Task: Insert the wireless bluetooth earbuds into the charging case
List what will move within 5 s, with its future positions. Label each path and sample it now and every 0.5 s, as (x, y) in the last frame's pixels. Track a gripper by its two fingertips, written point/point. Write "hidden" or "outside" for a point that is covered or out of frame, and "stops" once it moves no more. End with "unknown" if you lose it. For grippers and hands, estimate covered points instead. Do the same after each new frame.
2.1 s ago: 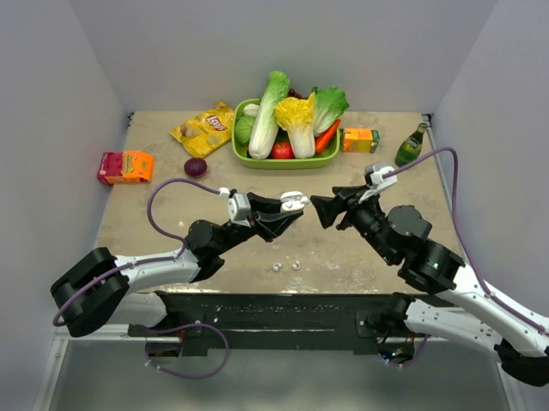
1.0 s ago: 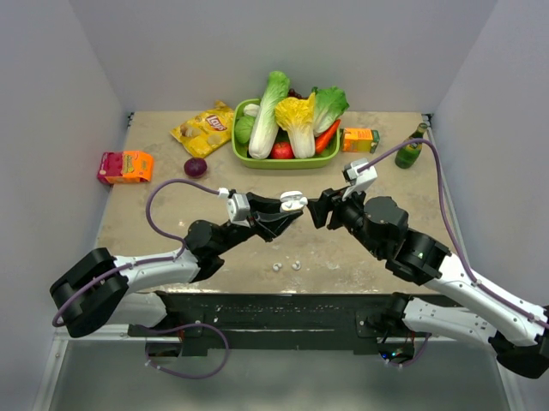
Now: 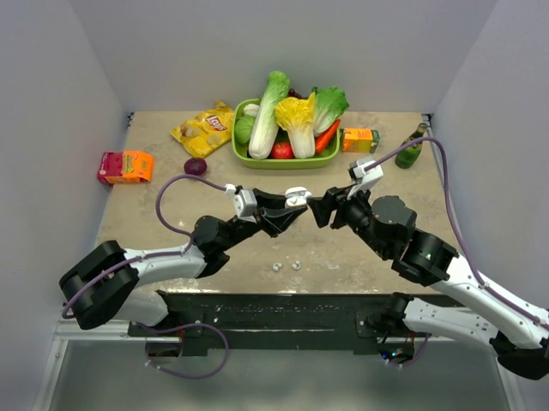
robot's right gripper: (308, 198)/(327, 190) (314, 193)/(335, 185) (314, 192)/(335, 185) (313, 192)/(333, 185) (316, 192)/(336, 185) (294, 205)/(320, 192) (286, 205)/(310, 192) (285, 205)/(309, 192) (285, 204)/(308, 192) (286, 204)/(309, 192) (282, 206)/(305, 193)

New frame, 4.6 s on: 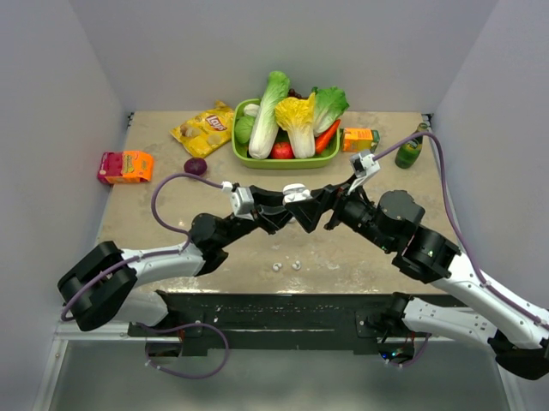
robot's left gripper: (301, 195)/(305, 203) (302, 195)/(306, 203) (302, 195)/(306, 203) (302, 195)/(306, 203) (302, 195)/(306, 203) (301, 194)/(306, 202) (302, 192)/(307, 200) (303, 194)/(307, 202) (304, 195)/(308, 203) (299, 194)/(303, 202) (292, 201)/(293, 208)
robot's right gripper: (286, 204)/(309, 192) (284, 206)/(307, 193) (292, 203)/(316, 193) (287, 204)/(311, 194) (285, 205)/(309, 194) (284, 204)/(309, 194) (282, 207)/(305, 196) (278, 207)/(302, 195) (278, 202)/(301, 189) (311, 189)/(339, 178) (306, 207)/(332, 189)

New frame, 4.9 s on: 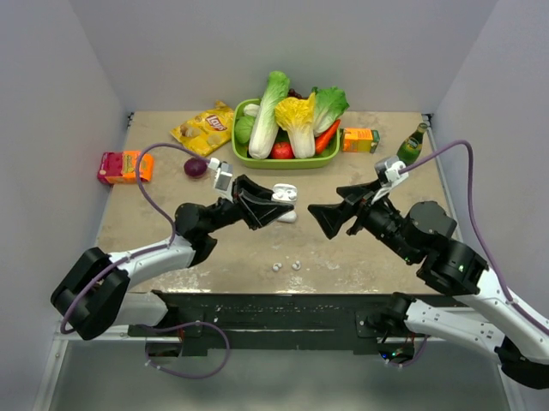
small white charging case: (285, 194) (283, 204) (283, 212) (285, 217) (288, 223) (289, 223) (283, 213) (257, 194) (256, 200) (254, 201) hidden
robot's left gripper: (291, 198)/(292, 205) (290, 212)/(289, 219) (291, 218)/(289, 227) (291, 220)/(290, 229) (296, 230)/(296, 239) (298, 232)/(297, 240) (289, 201)/(292, 207) (259, 206)/(264, 204) (254, 204)/(262, 201) (222, 211)/(244, 200) (256, 202)/(280, 198)
robot's right gripper: (308, 205)/(335, 188) (296, 217)/(319, 195) (294, 216)/(317, 193) (307, 204)/(330, 185) (297, 197)/(298, 196) (290, 215)/(291, 214) (313, 213)/(325, 208) (300, 223)/(320, 214) (297, 223)/(321, 213) (297, 223)/(326, 214) (304, 222)/(333, 217)

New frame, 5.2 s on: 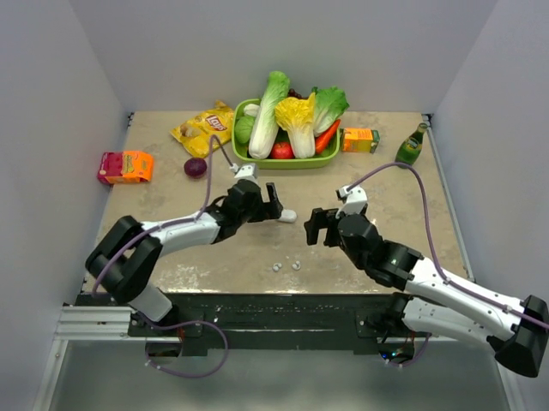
wide white charging case: (286, 216) hidden hidden hidden hidden hidden hidden hidden hidden (280, 256) (280, 254)
robot's left gripper: (256, 210)/(282, 208) (269, 215)/(296, 218) (269, 215)/(296, 218) (270, 215)/(296, 215) (269, 216)/(293, 216) (269, 217)/(294, 217) (270, 217)/(291, 217) (269, 209)/(288, 220) (271, 242)/(281, 263) (280, 238)/(287, 265) (279, 236)/(287, 263)
robot's right gripper: (306, 223)/(335, 218) (310, 222)/(340, 218) (311, 222)/(340, 218) (311, 224)/(340, 219) (312, 223)/(341, 219) (312, 224)/(342, 220) (313, 224)/(343, 220) (315, 209)/(345, 204) (286, 227)/(312, 213) (272, 244)/(295, 229) (271, 245)/(293, 230)

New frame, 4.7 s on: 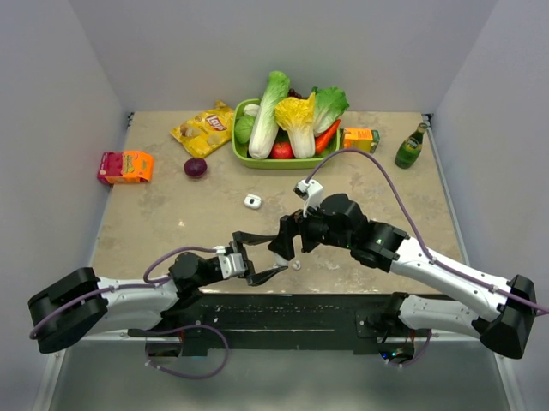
wide white charging case: (280, 256) (280, 251) (279, 246) (278, 242) (277, 241) (277, 240) (278, 240) (280, 238) (283, 230) (290, 221) (292, 225)
robot's left gripper: (280, 238)/(288, 265) (277, 234)/(287, 261) (275, 231)/(286, 258) (274, 229)/(285, 256) (273, 228)/(285, 254) (272, 227)/(284, 254) (272, 227)/(285, 253) (274, 227)/(286, 252) (274, 213)/(293, 243) (269, 210)/(290, 238) (281, 215)/(297, 244)
robot's right gripper: (270, 245)/(292, 230) (275, 242)/(297, 227) (282, 237)/(306, 223) (280, 234)/(298, 223) (278, 236)/(291, 228) (281, 234)/(288, 230) (282, 234)/(285, 232) (284, 233)/(286, 232) (289, 220)/(291, 218) (296, 213)/(298, 211) (302, 216)/(304, 213)

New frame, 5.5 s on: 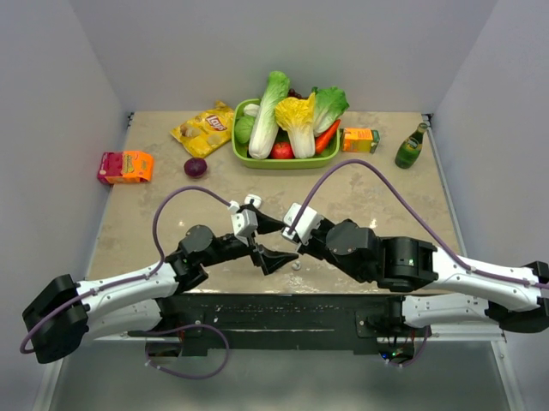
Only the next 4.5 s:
wide white charging case: hidden hidden hidden hidden hidden (273, 238) (257, 241) stops
robot's left gripper: (289, 226)/(298, 255) (293, 228)/(298, 255) (295, 234)/(298, 254) (297, 243)/(298, 253) (298, 243)/(299, 253) (291, 238)/(293, 247) (259, 240)/(262, 249) (262, 243)/(265, 251) stops
robot's right gripper: (297, 225)/(299, 222) (293, 229)/(294, 226) (290, 232)/(291, 229) (289, 234)/(291, 231) (290, 234)/(292, 231) (288, 222)/(315, 199) (299, 248)/(314, 239) (294, 262)/(303, 257) (297, 264)/(302, 261) (300, 267)/(300, 267)

